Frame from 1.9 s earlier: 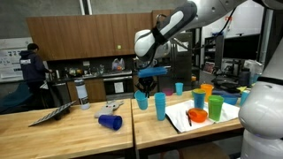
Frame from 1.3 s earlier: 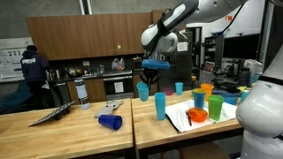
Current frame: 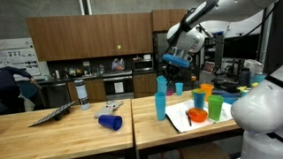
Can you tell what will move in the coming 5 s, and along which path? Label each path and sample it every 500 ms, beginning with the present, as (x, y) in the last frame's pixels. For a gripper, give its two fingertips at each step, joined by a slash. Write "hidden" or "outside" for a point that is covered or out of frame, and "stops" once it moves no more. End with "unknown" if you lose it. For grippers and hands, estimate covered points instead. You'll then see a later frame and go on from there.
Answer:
light blue plastic cup: (162, 85) (162, 84) (162, 84) (161, 83) (159, 84) (159, 86) (159, 86) (159, 91) (160, 98) stops

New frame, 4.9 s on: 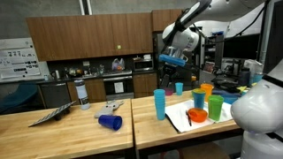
gripper: (167, 88)/(161, 86) (167, 88)/(161, 86) (167, 88)/(161, 86) (167, 88)/(161, 86) (167, 88)/(161, 86) (167, 88)/(161, 86) (167, 88)/(161, 86) (170, 85)/(161, 81) (181, 75)/(170, 69) (181, 75)/(171, 70) (189, 79)/(177, 75)

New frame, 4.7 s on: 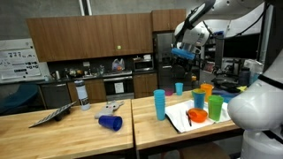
gripper: (183, 77)/(172, 72) (191, 79)/(179, 76) (192, 80)/(181, 77) (192, 80)/(180, 78) (188, 82)/(178, 81) (192, 79)/(186, 79) (192, 78)/(186, 79) (190, 80)/(188, 82) (192, 75)/(194, 79) (189, 74)/(190, 79) (182, 76)/(183, 81)

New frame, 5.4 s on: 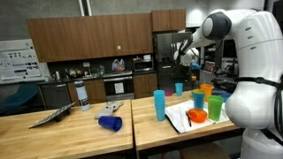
light blue plastic cup: (179, 89) (179, 89) (179, 89) (179, 89) (179, 89) (179, 89) (179, 89) (178, 90) (179, 88) (178, 78) (177, 68)
gripper: (182, 78)/(185, 83) (185, 81)/(189, 85) (184, 80)/(188, 85) (182, 81)/(185, 86) (179, 81)/(183, 86) (179, 83)/(182, 88) (179, 86)/(182, 90) (180, 91)/(181, 92) (181, 88)/(181, 88) (180, 78)/(180, 79) (178, 69)/(179, 69)

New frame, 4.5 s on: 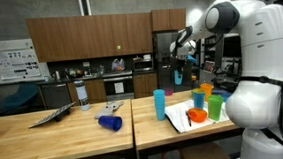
light blue plastic cup: (178, 77) (177, 69) (177, 70) (166, 68) (162, 67) (160, 70) (159, 74) (158, 78) (157, 81) (158, 82) (158, 83)
gripper: (180, 78)/(180, 78) (179, 69)/(179, 69) (178, 71)/(178, 71) (167, 67)/(168, 68) (165, 66)/(165, 66) (163, 69)/(163, 69) (161, 74)/(161, 74) (161, 78)/(161, 78) (161, 79)/(161, 79) (161, 81)/(162, 80) (162, 81)/(162, 81)

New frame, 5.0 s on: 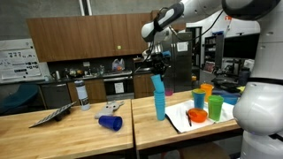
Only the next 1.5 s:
light blue plastic cup: (158, 83) (158, 84) (157, 86) (159, 94)
gripper: (162, 81)/(162, 81) (161, 82)/(163, 81) (159, 82)/(164, 81) (155, 80)/(166, 79)

